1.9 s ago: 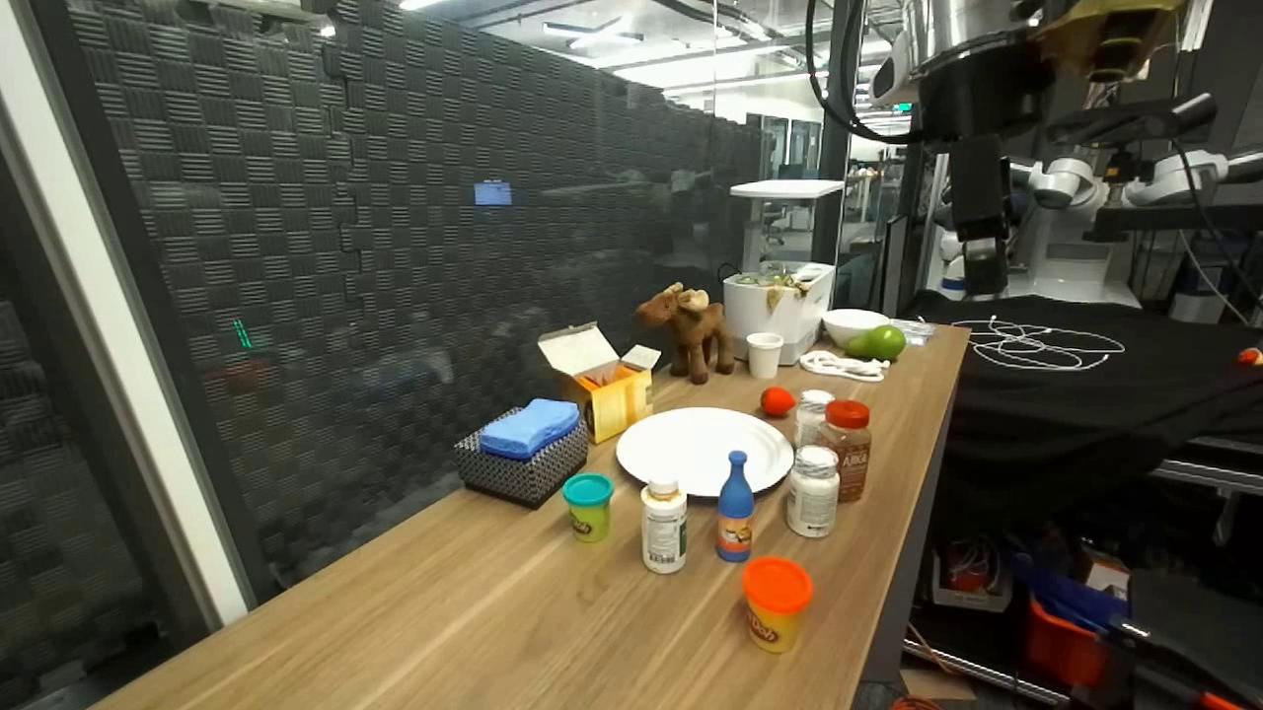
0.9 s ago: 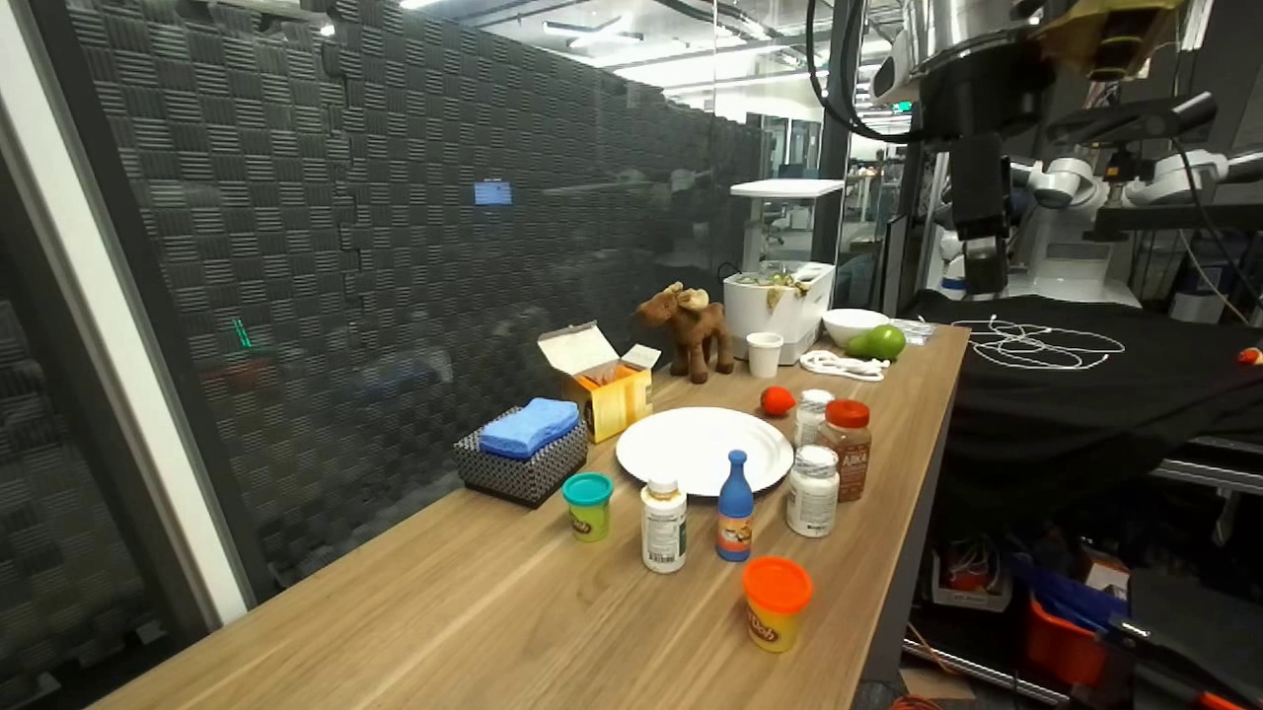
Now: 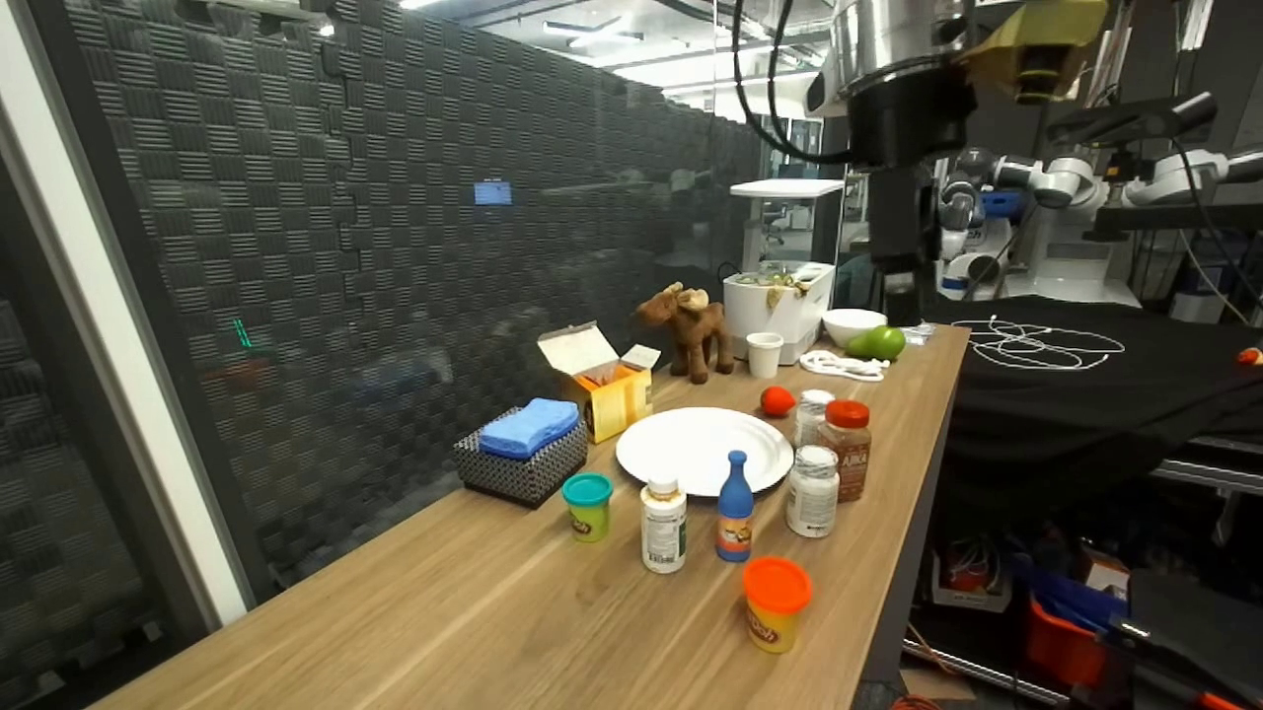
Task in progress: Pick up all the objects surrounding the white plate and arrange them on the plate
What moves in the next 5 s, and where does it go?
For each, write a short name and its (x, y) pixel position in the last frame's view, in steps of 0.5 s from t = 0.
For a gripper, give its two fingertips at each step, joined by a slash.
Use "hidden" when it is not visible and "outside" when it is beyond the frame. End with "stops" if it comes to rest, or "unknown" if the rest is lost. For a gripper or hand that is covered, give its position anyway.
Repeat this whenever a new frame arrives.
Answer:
green Play-Doh tub with teal lid: (588, 507) (588, 507) (588, 507) (588, 507) (588, 507) (588, 507) (588, 507) (590, 487) (609, 427) (657, 399) (676, 416)
gripper: (925, 308)/(911, 325) (784, 330)/(743, 361) (709, 372)/(669, 419) (641, 397)/(597, 444) (620, 446)/(576, 493) (618, 462)/(574, 509) (609, 476)/(579, 507) (604, 477)/(578, 503) (624, 390)/(598, 409) (680, 380)/(656, 396) (694, 399)/(669, 413)

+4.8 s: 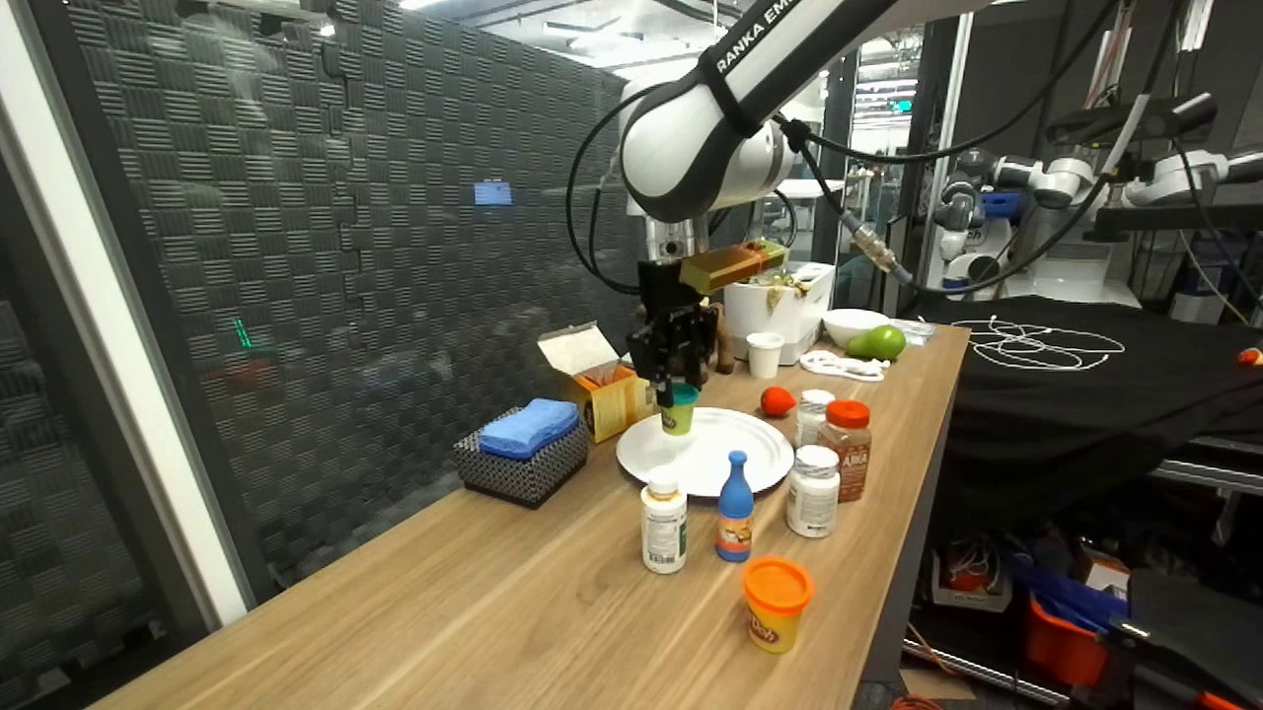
white bottle with green label: (663, 523) (663, 523) (663, 523) (663, 523) (663, 523) (663, 523) (660, 518) (665, 491) (693, 431) (726, 394) (724, 398)
gripper: (694, 392)/(669, 406) (692, 407)/(666, 423) (689, 384)/(644, 411) (693, 396)/(656, 434) (699, 446)/(679, 496) (686, 464)/(674, 506) (675, 476)/(671, 492) (666, 440)/(661, 455) (698, 366)/(687, 376) (745, 365)/(732, 372) (743, 373)/(729, 379)

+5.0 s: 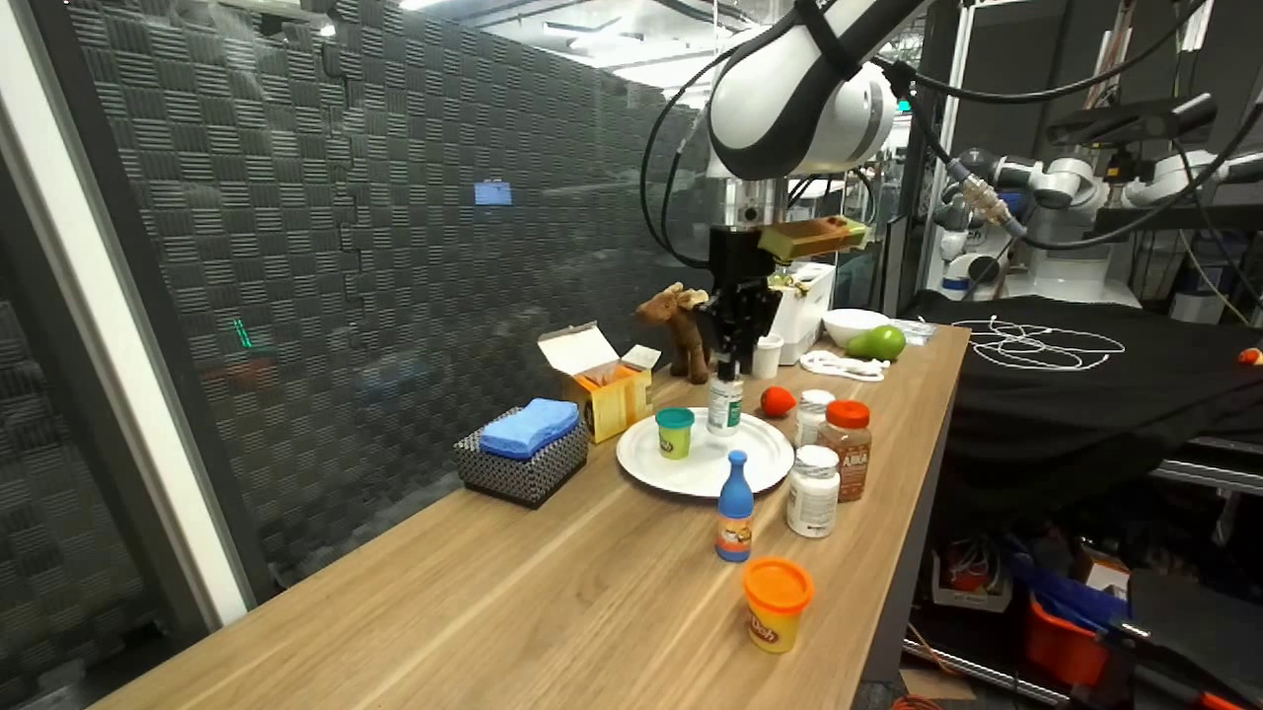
white bottle with green label: (724, 398) (708, 397) (698, 397) stops
gripper: (743, 373)/(729, 379) (726, 373)/(711, 377) (716, 374)/(701, 378) (724, 366)/(684, 378) (746, 338)/(696, 352) (805, 346)/(752, 359) (850, 357)/(794, 367) (855, 377)/(798, 387) (843, 398)/(788, 409) (825, 406)/(795, 411) (821, 381)/(792, 385)

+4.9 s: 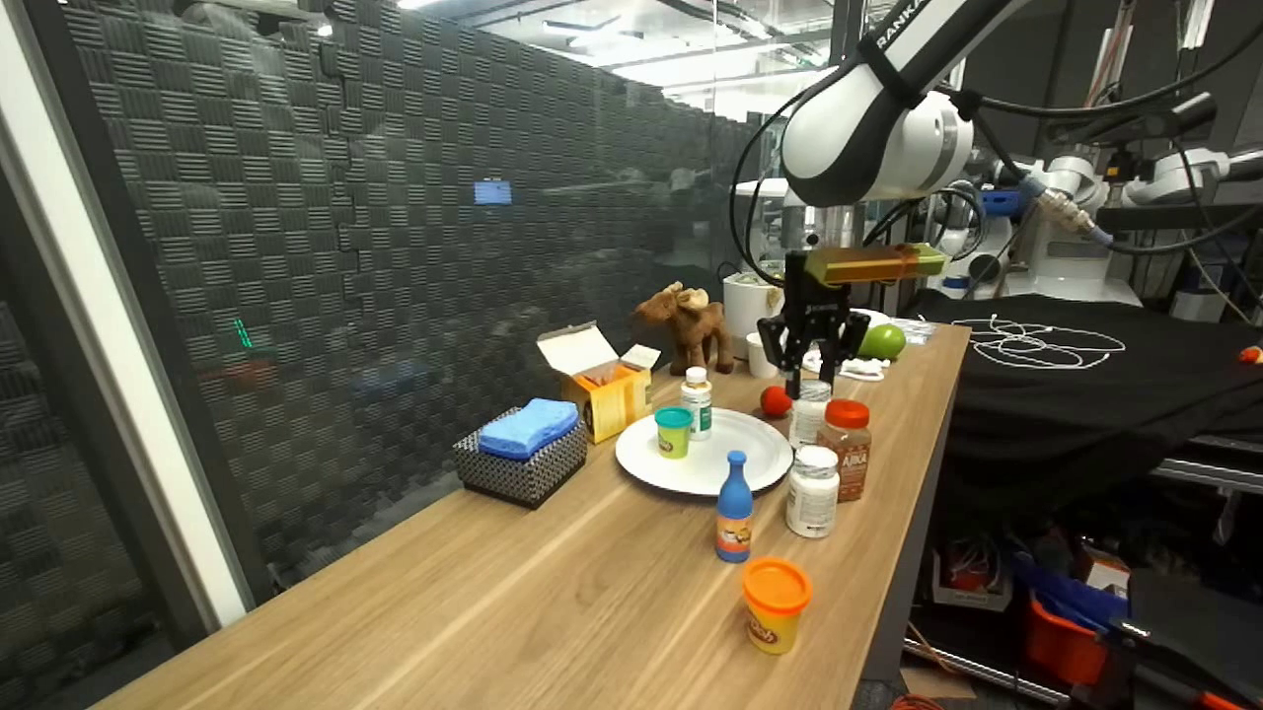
small white pill bottle: (809, 416) (787, 374) (764, 389) (741, 403) (732, 413) stops
gripper: (825, 394)/(796, 398) (802, 349)/(773, 353) (776, 366)/(748, 371) (753, 381)/(727, 388) (736, 390)/(713, 398) (737, 393)/(715, 403) (747, 384)/(711, 404) (785, 371)/(729, 390) (843, 373)/(778, 384) (873, 391)/(805, 402) (881, 406)/(812, 417)

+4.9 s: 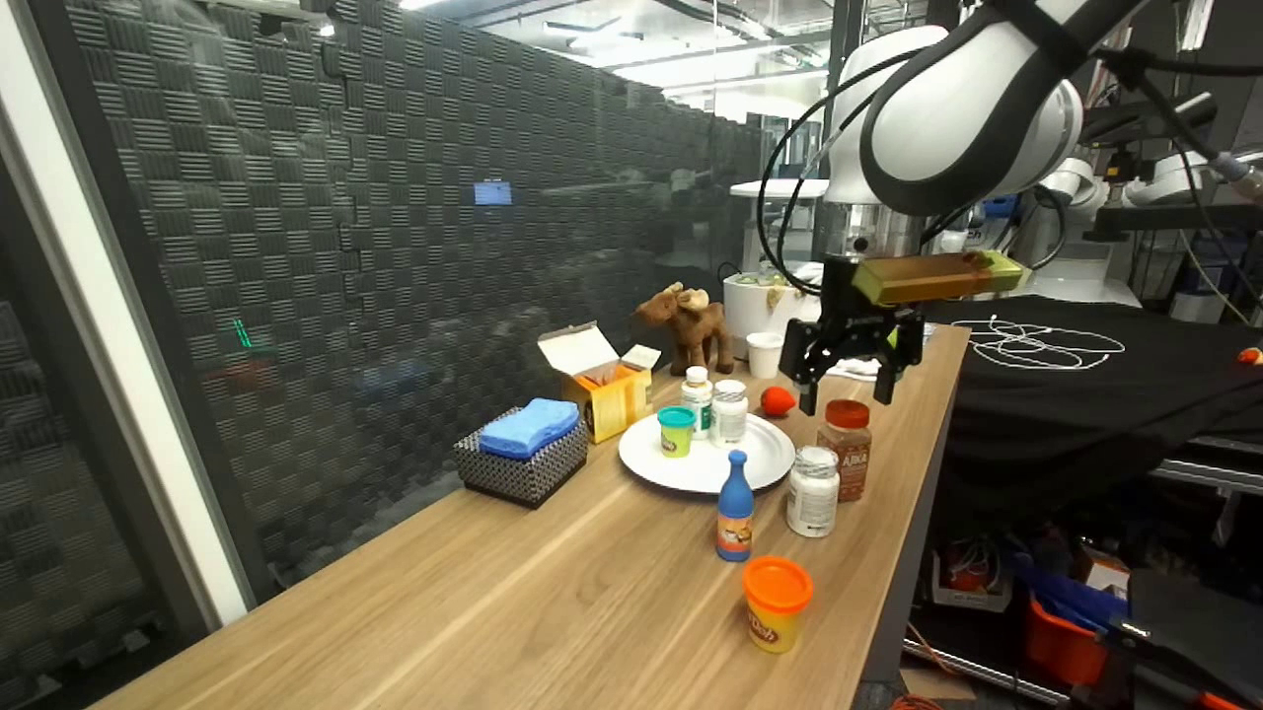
brown spice jar with red lid: (843, 452) (847, 448) (847, 432) (820, 395) (774, 395) (750, 413) stops
gripper: (879, 402)/(811, 413) (878, 425)/(827, 433) (877, 412)/(839, 418) (840, 363)/(804, 371) (794, 374)/(762, 383) (771, 390)/(741, 398) (773, 400)/(744, 407) (782, 387)/(735, 398) (820, 365)/(757, 377) (861, 410)/(793, 426) (863, 442)/(796, 461)

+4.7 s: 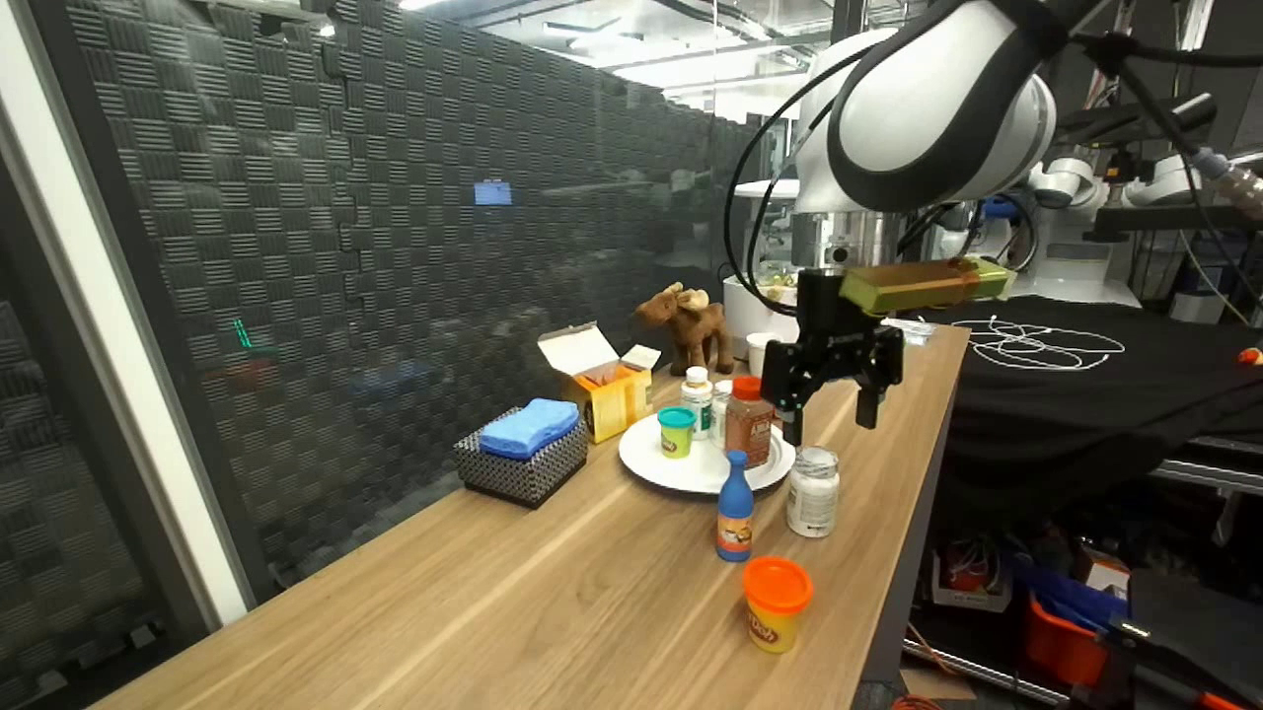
wide white pill bottle: (813, 491) (813, 489) (813, 487) (799, 471) (757, 428) (728, 419) (713, 425) (709, 426) (708, 427) (698, 424) (697, 424)
gripper: (863, 426)/(796, 443) (857, 450)/(791, 470) (839, 466)/(801, 479) (826, 447)/(793, 458) (780, 393)/(748, 402) (742, 392)/(713, 402) (733, 406)/(707, 417) (724, 399)/(698, 409) (725, 407)/(700, 418) (712, 405)/(688, 416) (711, 400)/(678, 419)

